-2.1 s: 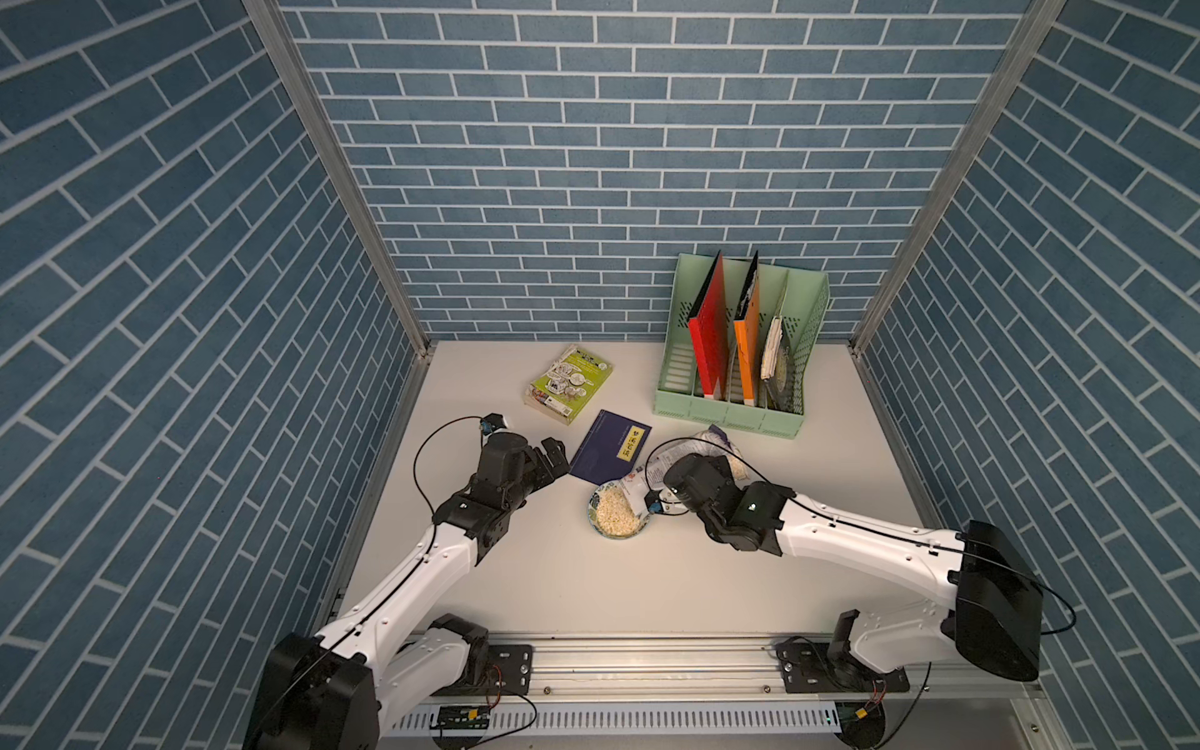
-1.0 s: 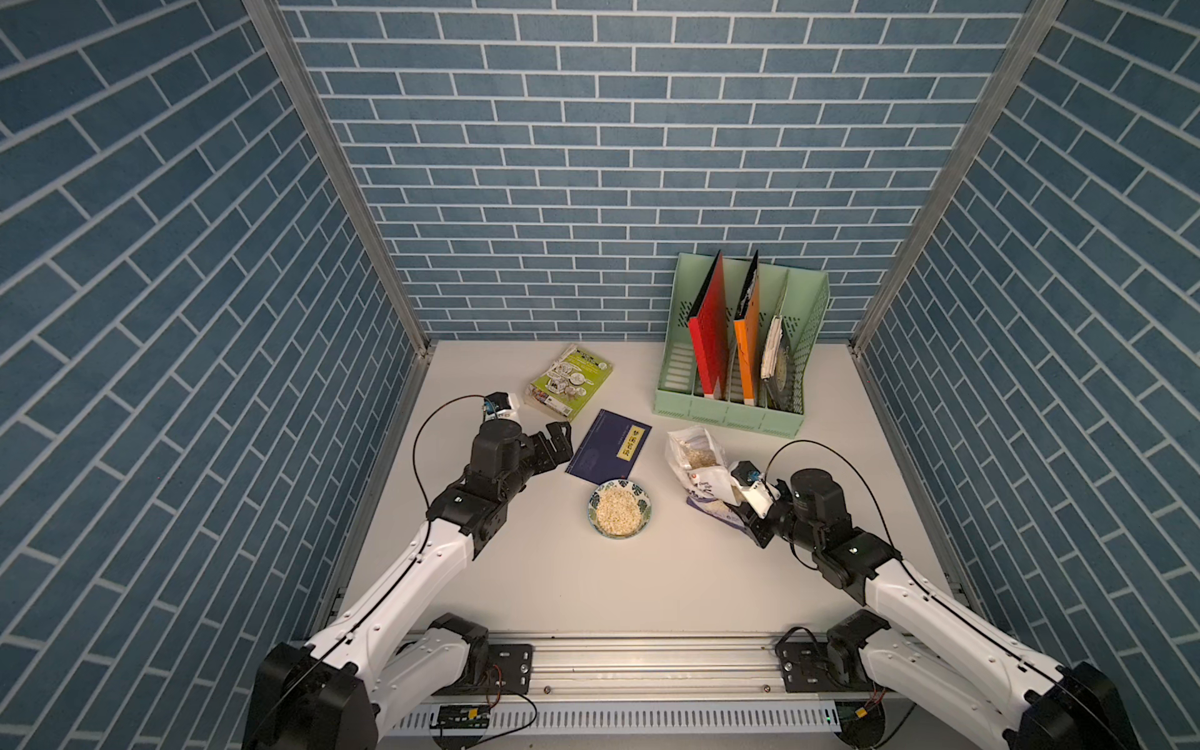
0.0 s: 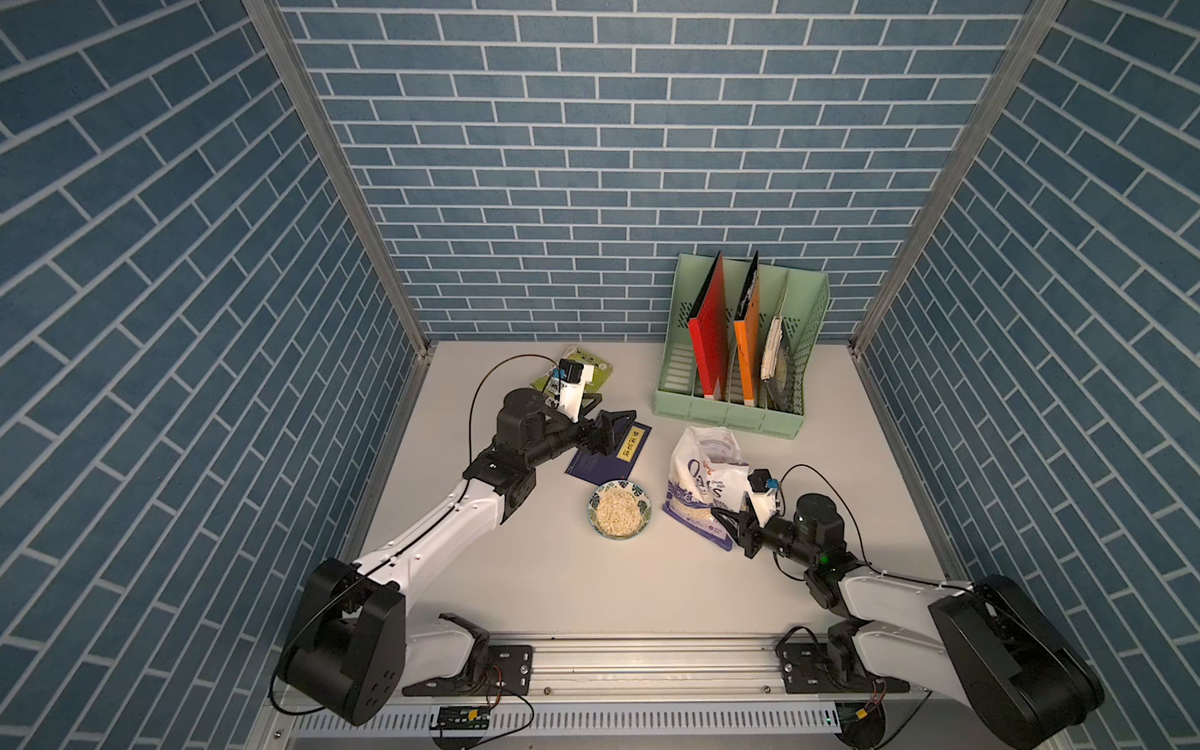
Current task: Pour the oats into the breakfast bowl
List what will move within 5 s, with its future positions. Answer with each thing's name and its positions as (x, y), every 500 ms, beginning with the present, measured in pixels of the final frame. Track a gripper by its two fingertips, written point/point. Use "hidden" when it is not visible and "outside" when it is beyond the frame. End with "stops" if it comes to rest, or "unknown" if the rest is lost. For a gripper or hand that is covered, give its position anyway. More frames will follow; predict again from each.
robot's left gripper: (602, 397)/(635, 414) (597, 386)/(633, 409) (635, 398)/(658, 437) (676, 414)/(683, 438) (685, 441)/(685, 441) (679, 449)/(679, 450) (678, 446)/(679, 448) (679, 447)/(679, 448) (687, 424)/(692, 449) (695, 439)/(696, 442) (696, 441)/(696, 442)
robot's right gripper: (713, 508)/(721, 501) (706, 495)/(731, 468) (718, 470)/(740, 445) (719, 466)/(729, 449) (731, 457)/(733, 452) (731, 459)/(734, 449) (732, 456)/(733, 455) (740, 456)/(741, 454) (740, 456)/(741, 454) (739, 457)/(739, 455) (717, 460)/(721, 443)

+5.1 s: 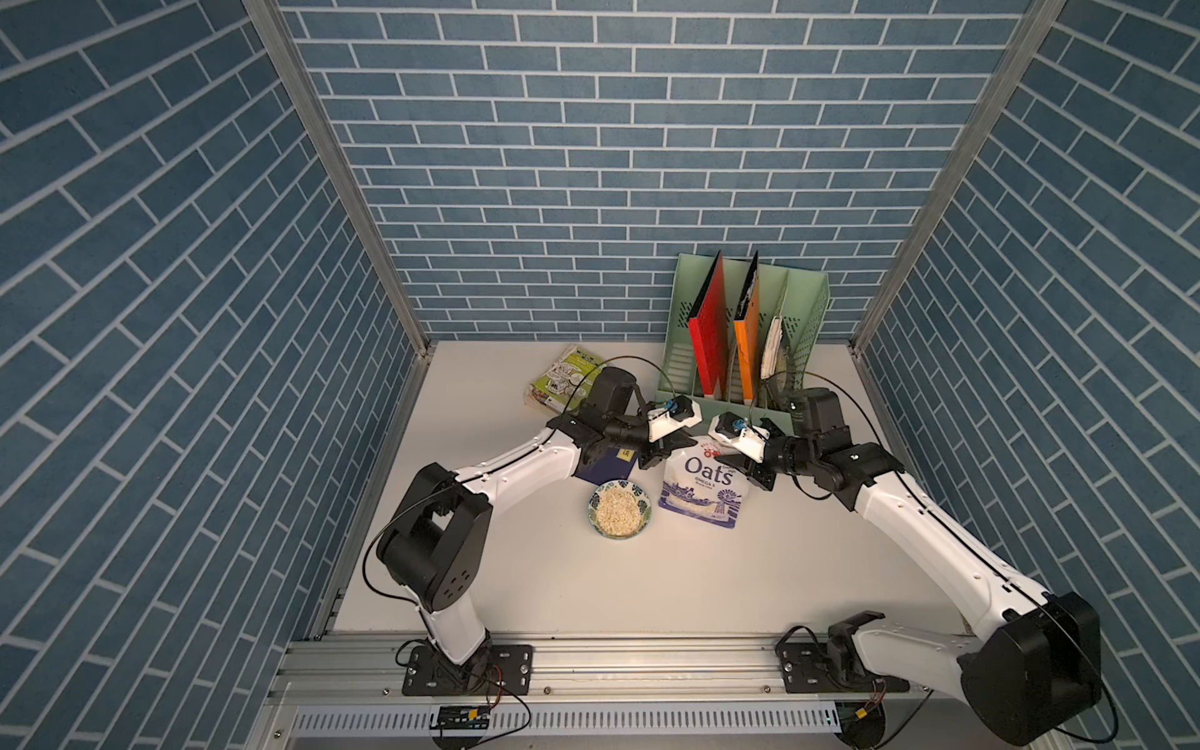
robot's left gripper: (696, 442)/(696, 443) (695, 442)/(695, 443) (693, 442)/(693, 443) (692, 442)/(692, 443) (692, 444)/(692, 445) (691, 445)/(692, 446) (692, 445)/(692, 447) (701, 426)/(704, 446) (708, 443)/(708, 444) (706, 435)/(708, 447) (717, 422)/(721, 445)
robot's right gripper: (716, 459)/(721, 444) (718, 453)/(720, 448) (711, 446)/(711, 444) (698, 441)/(701, 435) (707, 445)/(710, 434) (714, 448)/(714, 447) (723, 446)/(723, 443) (722, 447)/(722, 446) (721, 449)/(723, 443) (763, 427)/(777, 408) (773, 426)/(792, 408)

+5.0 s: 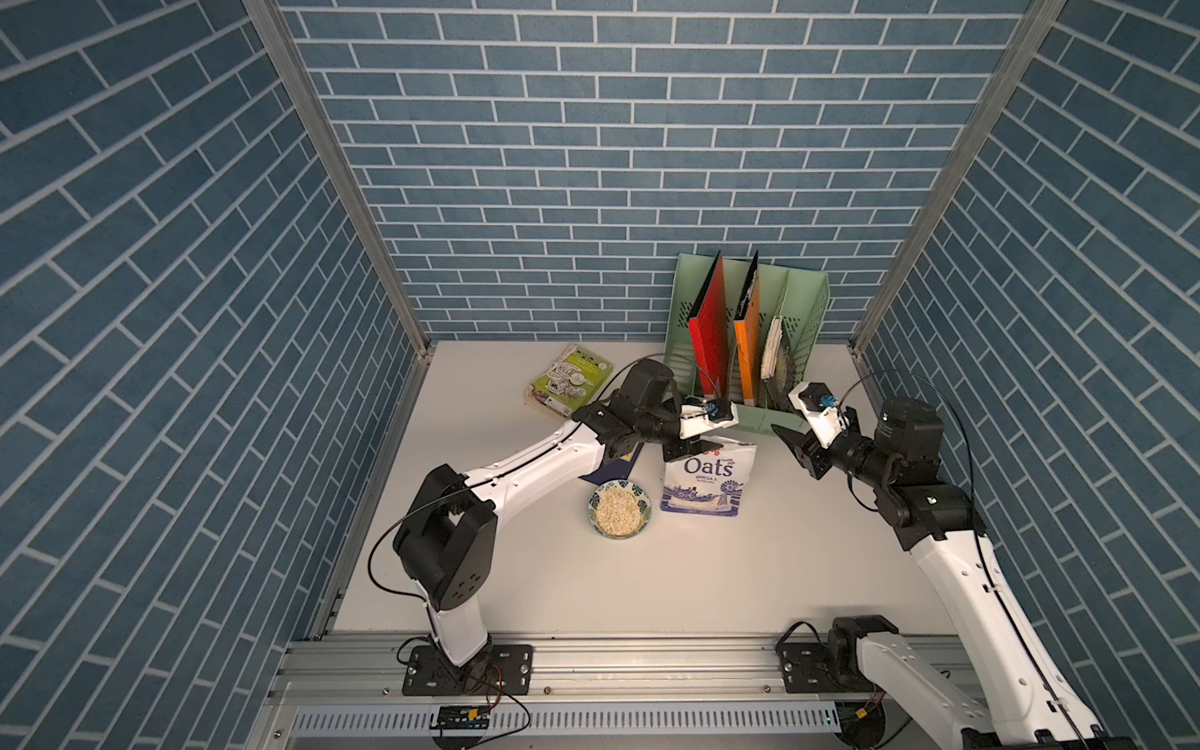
robot's left gripper: (717, 421)/(721, 446) (724, 421)/(726, 448) (728, 439)/(729, 450) (730, 444)/(730, 445) (737, 437)/(737, 442) (736, 433)/(736, 445) (725, 437)/(725, 438) (709, 423)/(710, 439) (702, 421)/(704, 442) (701, 440)/(701, 441) (689, 436)/(689, 437)
robot's right gripper: (774, 426)/(792, 408) (787, 417)/(816, 402) (786, 415)/(829, 404) stops

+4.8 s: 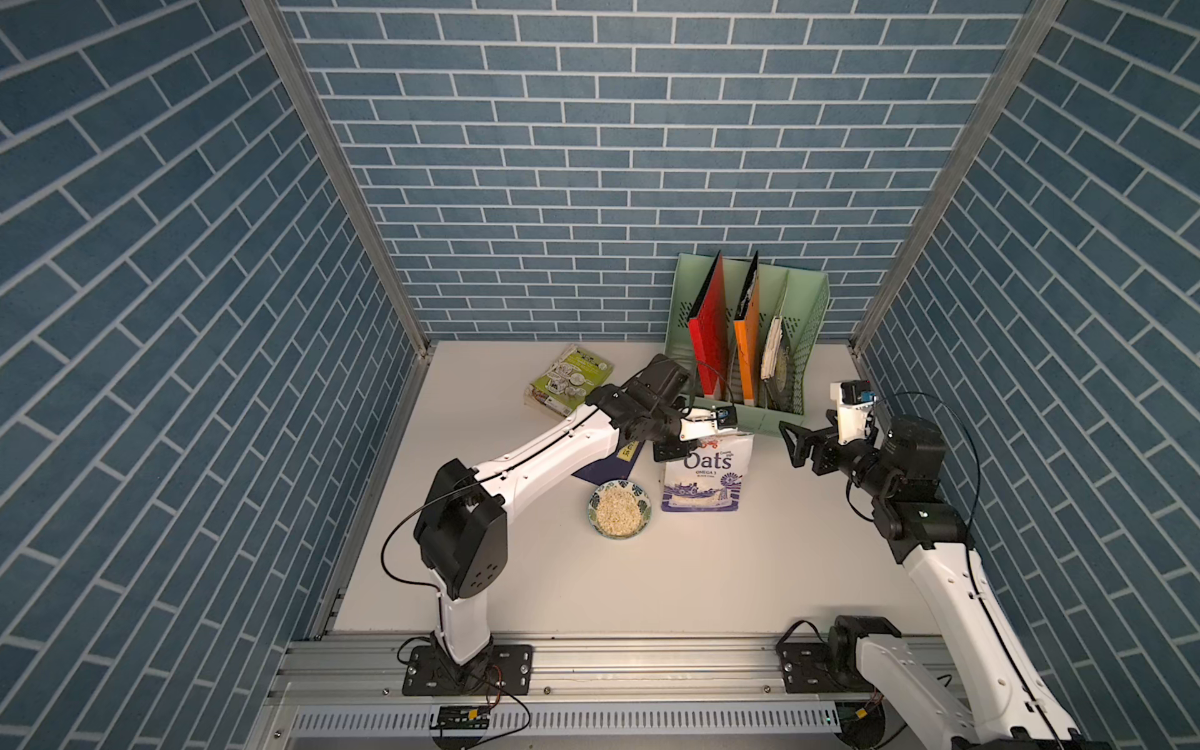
robot's left gripper: (697, 434)/(698, 445) (689, 435)/(689, 438) (697, 421)/(700, 442) (667, 426)/(674, 451) (671, 438)/(676, 456) stops
robot's right gripper: (782, 424)/(827, 413) (781, 424)/(826, 413) (766, 439)/(805, 414) (735, 454)/(754, 402) (712, 452)/(716, 404) (714, 455)/(715, 422) (713, 440)/(713, 439) (708, 442)/(708, 441) (719, 442)/(719, 434) (726, 440)/(726, 432) (740, 433)/(740, 432)

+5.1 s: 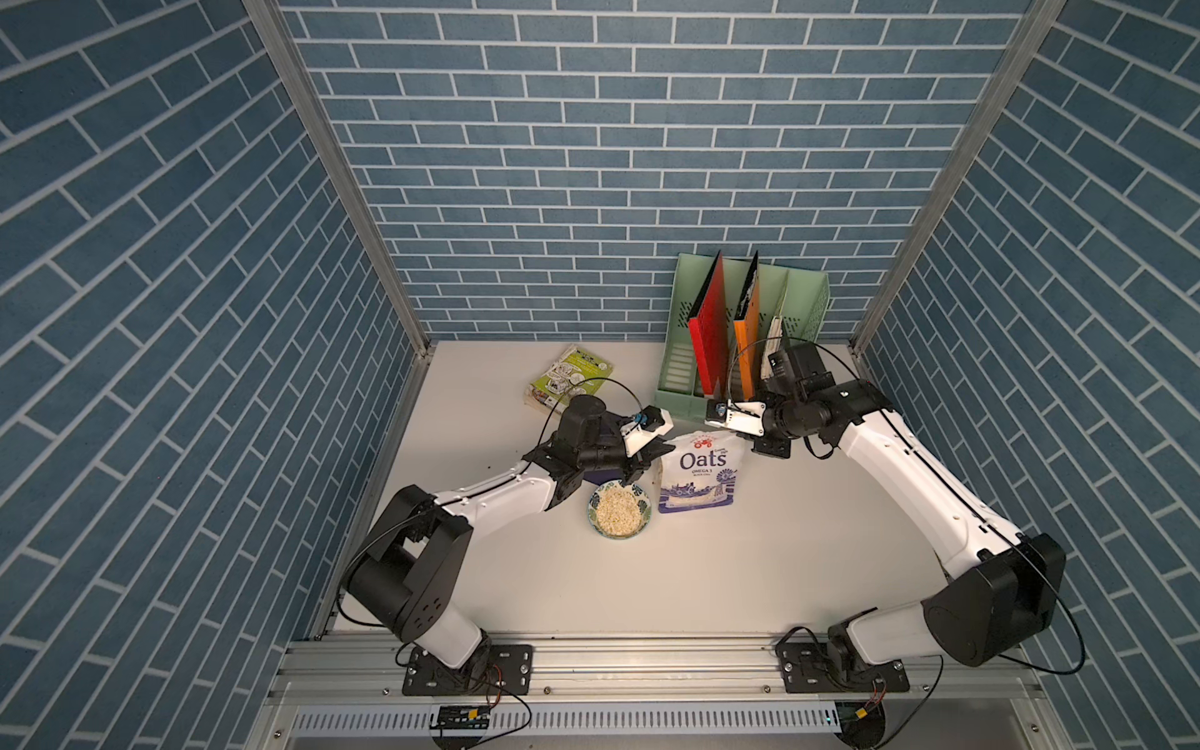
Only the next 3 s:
robot's left gripper: (673, 446)/(674, 448) (649, 417)/(665, 450) (521, 429)/(572, 439) (437, 481)/(489, 460) (459, 466)/(509, 457) (457, 459)/(507, 454) (456, 438)/(504, 433)
robot's right gripper: (740, 436)/(741, 429) (766, 431)/(782, 394) (782, 462)/(831, 448) (787, 468)/(838, 464) (782, 448)/(832, 442) (781, 450)/(830, 446) (791, 438)/(840, 437)

